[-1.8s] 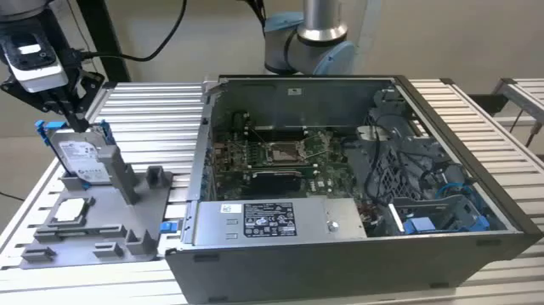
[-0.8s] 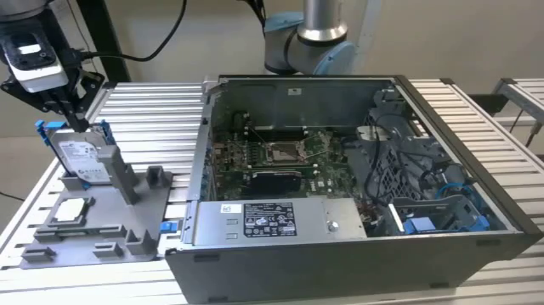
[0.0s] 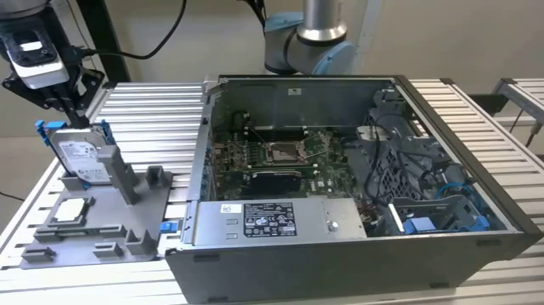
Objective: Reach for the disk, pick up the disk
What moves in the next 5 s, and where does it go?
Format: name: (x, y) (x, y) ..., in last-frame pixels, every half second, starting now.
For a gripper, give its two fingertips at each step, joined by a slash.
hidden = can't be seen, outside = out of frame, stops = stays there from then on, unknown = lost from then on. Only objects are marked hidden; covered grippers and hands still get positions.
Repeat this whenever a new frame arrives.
gripper: (82, 127)/(82, 127) (77, 125)/(77, 125) (69, 122)/(69, 122) (66, 116)/(66, 116) (62, 114)/(62, 114) (56, 113)/(56, 113) (55, 113)/(55, 113) (53, 115)/(53, 115) stops

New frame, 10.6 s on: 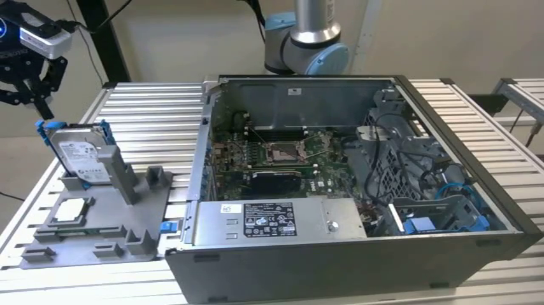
gripper: (47, 118)/(47, 118) (47, 118)/(47, 118) (46, 118)/(46, 118) (46, 119)/(46, 119) (46, 119)/(46, 119) (46, 119)/(46, 119) (46, 119)/(46, 119) (46, 119)/(46, 119) (47, 120)/(47, 120) (56, 100)/(28, 130) (57, 99)/(28, 129)

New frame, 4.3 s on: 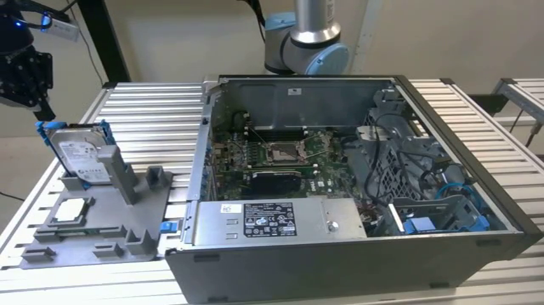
gripper: (47, 120)/(47, 120) (56, 100)/(28, 130) (58, 99)/(30, 129) (62, 101)/(36, 130) (65, 103)/(40, 132) (68, 107)/(43, 136) (69, 110)/(46, 139) (71, 113)/(49, 143) (72, 117)/(51, 147) (73, 122)/(52, 152) (76, 126)/(56, 156)

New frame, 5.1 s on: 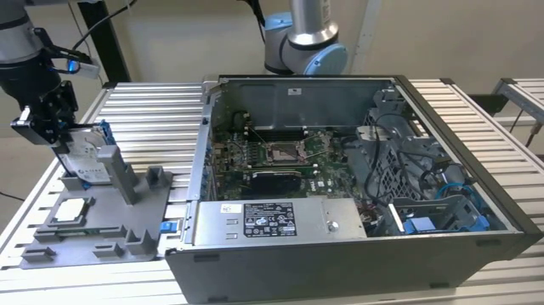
gripper: (76, 127)/(56, 157) (78, 130)/(59, 160) (80, 133)/(61, 163) (80, 135)/(62, 165) (75, 154)/(75, 154) (74, 153)/(74, 153) stops

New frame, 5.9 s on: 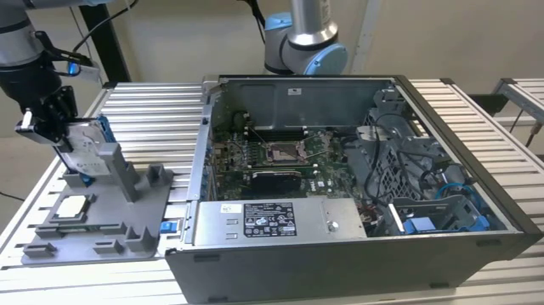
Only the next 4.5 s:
hard disk in blue caddy: (83, 148) (83, 147) (83, 145) (82, 144) (82, 142) (81, 140) (81, 139) (81, 137) stops
gripper: (70, 147)/(70, 147) (69, 145)/(69, 145) (69, 144)/(69, 144) (68, 143)/(68, 143) (66, 141)/(66, 141) (65, 138)/(65, 138) (63, 136)/(63, 136) (62, 134)/(62, 134) (60, 132)/(60, 132) (59, 130)/(59, 130)

